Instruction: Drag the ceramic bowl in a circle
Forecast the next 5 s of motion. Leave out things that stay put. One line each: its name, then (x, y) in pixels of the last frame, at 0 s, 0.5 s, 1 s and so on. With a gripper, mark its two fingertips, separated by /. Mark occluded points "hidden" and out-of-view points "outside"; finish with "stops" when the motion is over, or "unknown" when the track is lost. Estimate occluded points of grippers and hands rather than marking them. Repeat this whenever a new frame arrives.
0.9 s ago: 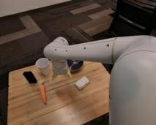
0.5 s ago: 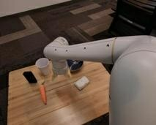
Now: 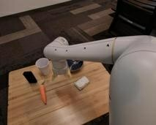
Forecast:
robot's right gripper: (55, 82)/(70, 81) (55, 82)/(70, 81) (55, 82)/(70, 81) (55, 82)/(70, 81) (55, 82)/(70, 81) (55, 82)/(70, 81) (55, 82)/(70, 81) (60, 80)/(75, 80) (69, 75)/(84, 74) (69, 67)/(82, 64) (69, 69)/(83, 66)

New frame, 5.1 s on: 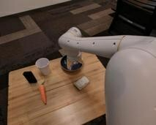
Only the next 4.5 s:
robot's right gripper: (69, 69)/(82, 66) (62, 70)/(75, 65) (59, 67)/(70, 62) (60, 61)/(69, 55) (69, 59)/(78, 54) (76, 61)/(87, 57) (73, 66)/(86, 62) (58, 67)/(70, 61) (54, 63)/(65, 55) (55, 63)/(66, 56)

